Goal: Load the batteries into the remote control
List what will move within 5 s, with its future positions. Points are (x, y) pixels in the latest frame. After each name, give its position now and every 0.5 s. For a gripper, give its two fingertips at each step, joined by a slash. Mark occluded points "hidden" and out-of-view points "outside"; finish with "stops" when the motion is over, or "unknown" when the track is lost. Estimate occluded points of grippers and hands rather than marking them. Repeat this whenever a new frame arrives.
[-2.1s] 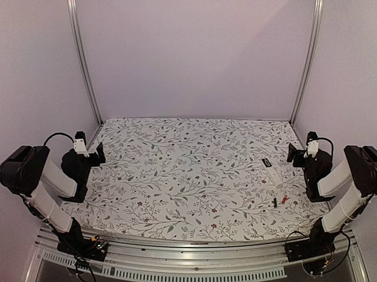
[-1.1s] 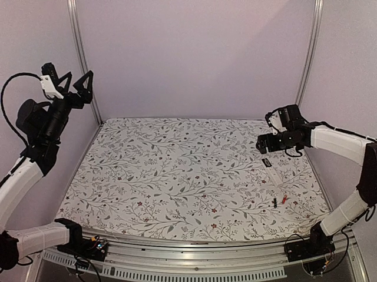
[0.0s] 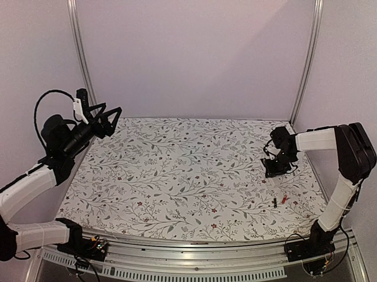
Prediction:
white remote control: (270, 173) (232, 153) (178, 132) (165, 139) (164, 133) (162, 123) (161, 121) (162, 123) (160, 122) (158, 117) (159, 112)
white battery cover: hidden hidden hidden hidden hidden hidden hidden (162, 123) (161, 121) (159, 116) (160, 110)
robot's left gripper: (106, 105)/(121, 110) (124, 113)/(135, 121) (147, 121)/(148, 142) (156, 125)/(156, 134) (155, 122)/(157, 123) (152, 117)/(154, 116) (147, 113)/(155, 116) (155, 113)/(157, 118) (153, 109)/(155, 110) (150, 106)/(152, 107) (146, 104)/(153, 112)
robot's right gripper: (268, 175)/(273, 174) (218, 149)/(221, 146) (175, 138)/(175, 132) (164, 148)/(164, 142) (165, 149)/(170, 133) (169, 135)/(173, 130) (169, 135)/(172, 129) (172, 139)/(171, 134) (170, 152)/(176, 132) (160, 137)/(171, 118) (163, 134)/(167, 125)

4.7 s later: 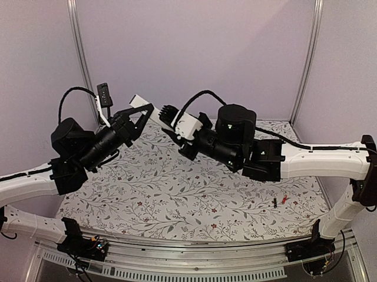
white remote control: (158, 117) (160, 107) (158, 115) (154, 113) (146, 101) (146, 98) (146, 95) (135, 92) (135, 92) (143, 97) (144, 96)
white battery cover: (159, 116) (161, 105) (160, 113) (155, 111) (147, 98) (148, 94) (147, 91) (137, 88) (137, 88) (145, 93) (145, 91)
robot's left gripper: (150, 107)/(152, 107) (141, 106)/(147, 124) (163, 120)/(167, 136) (161, 120)/(162, 126) (144, 97)/(143, 97) (152, 99)/(152, 99) (148, 93)/(147, 93) (138, 89)/(136, 89) (138, 90)/(136, 90) (146, 95)/(144, 95) (147, 94)/(145, 94)
robot's right gripper: (164, 129)/(169, 120) (168, 129)/(170, 120) (170, 140)/(170, 131) (172, 147)/(170, 126) (177, 138)/(179, 92) (160, 130)/(161, 103) (158, 109)/(161, 95) (159, 128)/(164, 97) (161, 133)/(167, 89) (159, 121)/(163, 87) (158, 107)/(160, 94)

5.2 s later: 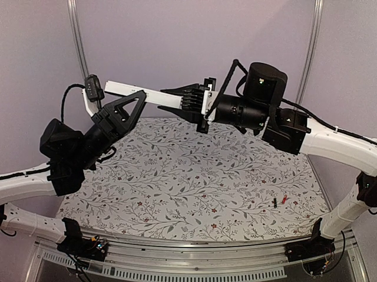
white remote control: (144, 95) (131, 92) (131, 95) (132, 95) (132, 95) (134, 99) (130, 112) (125, 123) (116, 124) (125, 128) (164, 159)
white battery cover: (145, 90) (134, 88) (134, 89) (135, 89) (136, 88) (141, 89) (188, 120) (228, 148) (227, 168) (226, 172) (226, 172)
robot's left gripper: (146, 94)/(145, 94) (134, 91)/(132, 90) (134, 93)/(132, 93) (135, 93)/(133, 93) (136, 94)/(134, 93) (139, 98)/(138, 98) (136, 113)/(136, 113) (127, 121)/(128, 123) (117, 122)/(118, 124) (132, 126)/(133, 130) (170, 157)/(171, 166)
robot's right gripper: (158, 107)/(160, 94) (161, 126)/(166, 88) (176, 103)/(181, 85) (173, 101)/(175, 91) (171, 99)/(171, 97) (174, 91)/(174, 91) (218, 72)/(218, 72) (238, 150)/(238, 150) (239, 171)/(242, 174) (211, 133)/(229, 134) (190, 173)/(188, 141)

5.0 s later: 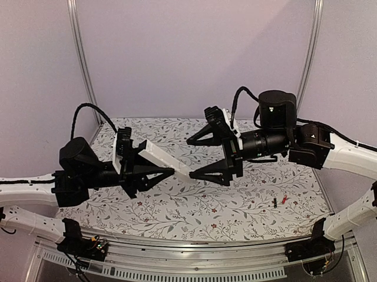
white remote control: (167, 162) (187, 166) (190, 169) (193, 177) (203, 205) (203, 209) stops
black battery: (275, 203) (275, 203) (275, 203) (275, 203) (275, 203) (275, 203) (275, 203) (275, 203) (275, 203) (275, 203) (265, 199)
robot's left gripper: (173, 160)/(173, 169) (194, 166)/(195, 176) (196, 165)/(197, 175) (136, 123)/(147, 146) (112, 130)/(131, 138) (110, 128)/(131, 135) (113, 128)/(134, 135) (116, 131)/(137, 140) (113, 130)/(134, 138) (113, 129)/(133, 138) (109, 127)/(130, 135)
robot's right gripper: (190, 175)/(187, 143) (202, 187)/(197, 165) (200, 180)/(198, 170) (203, 178)/(204, 171) (212, 211)/(213, 205) (211, 212)/(211, 206) (208, 214)/(208, 198) (244, 152)/(256, 150) (267, 194)/(278, 194) (270, 200)/(278, 200) (270, 201)/(271, 201)

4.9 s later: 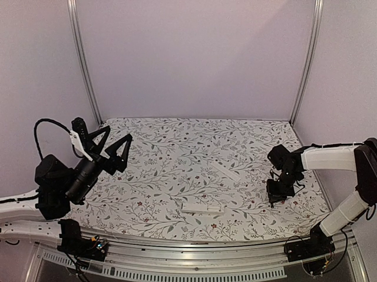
black battery: (272, 203) (248, 186) (215, 197) (213, 202) (213, 206) stops
robot's left gripper: (111, 128)/(131, 136) (117, 134)/(139, 145) (155, 176)/(164, 204) (155, 179)/(161, 208) (154, 178)/(160, 207) (153, 178)/(160, 207) (153, 179)/(159, 207) (152, 178)/(158, 207) (153, 177)/(159, 206) (152, 177)/(158, 207) (153, 178)/(158, 210)
robot's right gripper: (271, 201)/(272, 201) (246, 183)/(247, 183) (210, 197)/(210, 196) (209, 201)/(209, 200) (211, 204)/(212, 204) (212, 209)/(212, 204) (209, 207)/(210, 200) (250, 141)/(263, 137) (286, 178)/(297, 182) (267, 142)/(278, 134) (288, 202)/(283, 184)

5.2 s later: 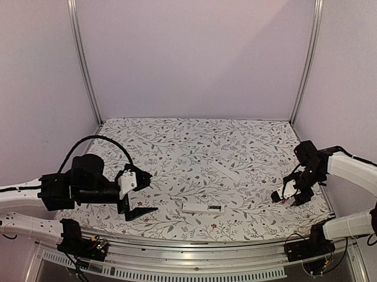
red battery: (284, 200) hidden hidden hidden hidden hidden (246, 152) (231, 159) (235, 160) (238, 166) (238, 166)
robot's left gripper: (152, 178)/(157, 210) (151, 177)/(157, 209) (150, 176)/(156, 207) (149, 175)/(156, 207) (148, 174)/(155, 206) (148, 175)/(155, 206) (154, 183)/(159, 213) (163, 191)/(166, 219) (188, 192)/(188, 216) (191, 195)/(190, 216) (189, 201)/(189, 215)
robot's right gripper: (292, 205)/(284, 189) (292, 205)/(283, 193) (290, 203)/(283, 194) (288, 202)/(283, 197) (286, 201)/(283, 199) (279, 198)/(278, 197) (246, 153)/(246, 151) (230, 157)/(230, 156) (234, 160)/(234, 159) (239, 165)/(239, 164) (235, 168)/(236, 168)

